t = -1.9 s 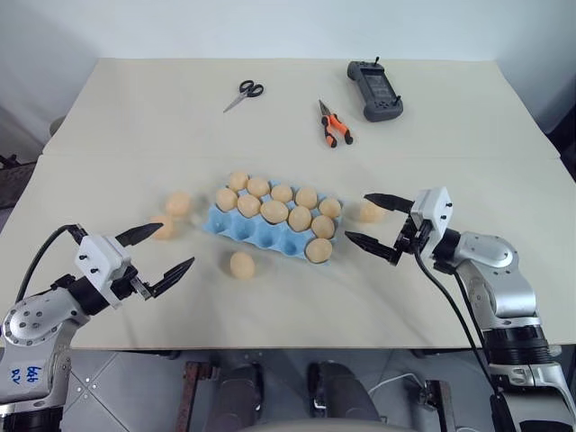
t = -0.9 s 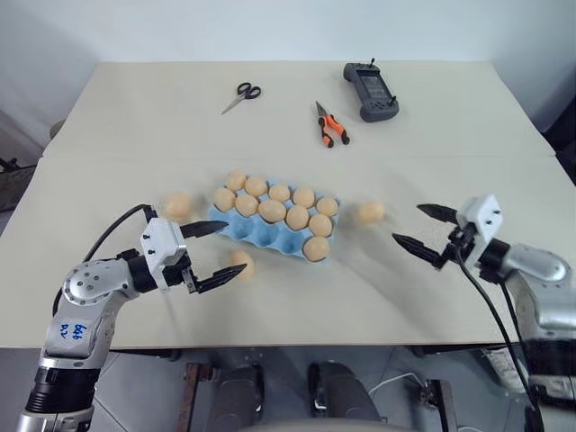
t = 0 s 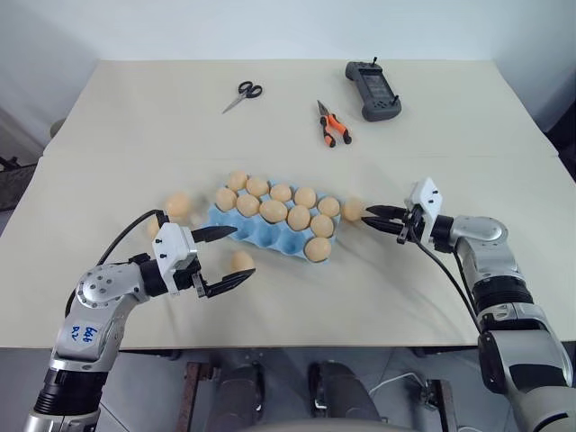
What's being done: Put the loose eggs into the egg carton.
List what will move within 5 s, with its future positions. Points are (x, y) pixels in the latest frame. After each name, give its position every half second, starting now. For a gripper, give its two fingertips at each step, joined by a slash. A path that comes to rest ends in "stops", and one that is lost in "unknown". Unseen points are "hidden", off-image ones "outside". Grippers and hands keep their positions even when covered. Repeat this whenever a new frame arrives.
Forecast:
brown egg: (353, 210) (352, 210) (351, 212) (359, 196) (299, 229) (291, 239) (292, 240) (294, 239) (296, 236) (298, 234) (292, 234)
brown egg: (242, 265) (242, 265) (242, 265) (242, 265) (242, 265) (242, 265) (242, 265) (245, 255) (249, 238) (253, 221) (264, 225)
left gripper: (238, 229)/(256, 268) (228, 226)/(248, 266) (230, 225)/(251, 266) (223, 230)/(242, 269) (205, 235)/(226, 271) (179, 245)/(205, 279) (182, 255)/(209, 285) (221, 239)/(243, 266) (243, 223)/(260, 245) (265, 208)/(277, 224) (259, 200)/(275, 226)
right gripper: (365, 209)/(361, 218) (368, 202)/(357, 234) (340, 198)/(336, 227) (344, 185)/(339, 205) (283, 207)/(280, 237) (316, 211)/(311, 252) (348, 238)/(347, 286) (347, 246)/(349, 295) (344, 246)/(345, 295) (341, 246)/(341, 295) (339, 244)/(337, 293)

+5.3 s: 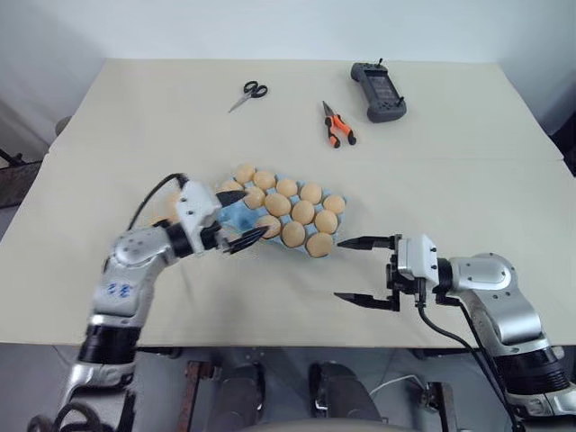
brown egg: (165, 225) hidden (167, 223) (185, 223) (214, 217) (243, 211) (243, 214) (243, 216) stops
brown egg: (179, 204) (179, 204) (179, 204) (179, 204) (179, 204) (179, 204) (179, 204) (179, 204) (179, 204) (191, 207) (207, 209)
left gripper: (248, 193)/(270, 227) (175, 210)/(207, 234) (126, 213)/(167, 229) (162, 205)/(196, 221) (200, 203)/(226, 220) (238, 201)/(256, 219) (217, 192)/(240, 211) (189, 185)/(217, 201) (160, 178)/(195, 190) (177, 186)/(208, 202) (190, 189)/(218, 211)
right gripper: (337, 244)/(334, 293) (339, 232)/(334, 281) (350, 220)/(343, 268) (350, 221)/(339, 266) (348, 220)/(333, 263) (346, 220)/(328, 260) (342, 221)/(326, 262) (338, 223)/(324, 265) stops

